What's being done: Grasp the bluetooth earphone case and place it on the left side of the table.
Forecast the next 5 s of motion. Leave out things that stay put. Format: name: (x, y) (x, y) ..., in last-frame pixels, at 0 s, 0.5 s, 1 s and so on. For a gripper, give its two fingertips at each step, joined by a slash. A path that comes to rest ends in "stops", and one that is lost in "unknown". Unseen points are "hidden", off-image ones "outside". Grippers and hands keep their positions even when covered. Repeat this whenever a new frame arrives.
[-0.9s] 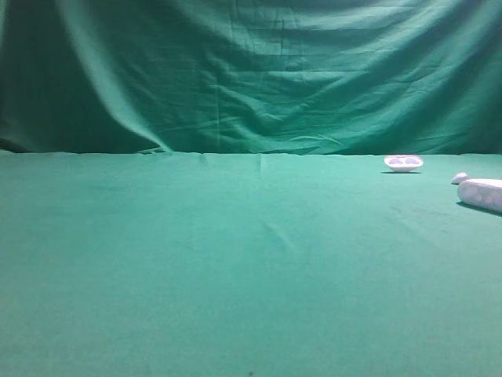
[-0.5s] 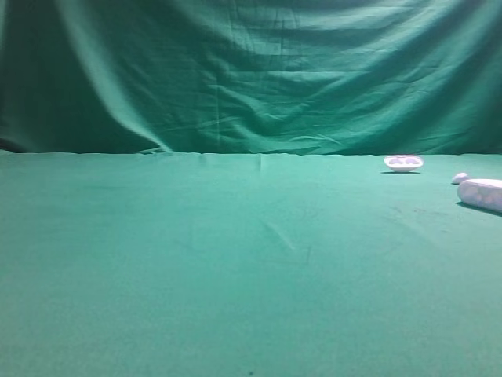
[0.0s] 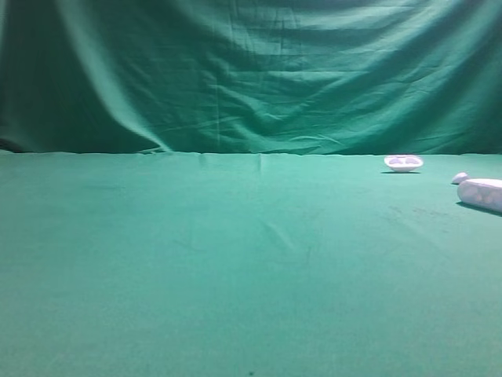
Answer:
white oblong earphone case: (484, 194) (484, 194) (484, 194) (484, 194) (484, 194) (484, 194) (481, 195) (401, 111) (266, 39) (64, 112) (30, 166)
black robot gripper: outside outside outside outside outside (474, 198)/(500, 188) (486, 208)/(495, 195) (398, 122)/(422, 120) (253, 46)/(294, 57) (47, 124)/(96, 128) (8, 158)/(60, 159)

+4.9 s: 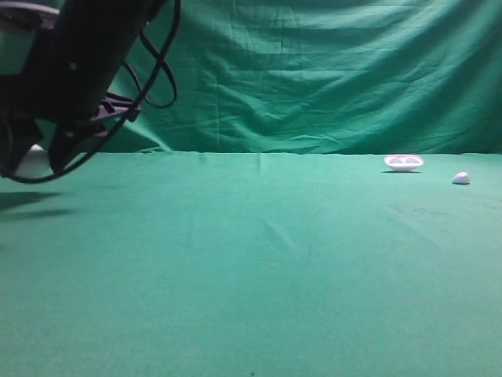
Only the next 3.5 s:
white oblong earphone case: (31, 163) (25, 176) (21, 185) stops
black robot gripper: (9, 172)/(56, 172) (7, 113)/(69, 119) (6, 78)/(77, 87) outside outside outside outside outside

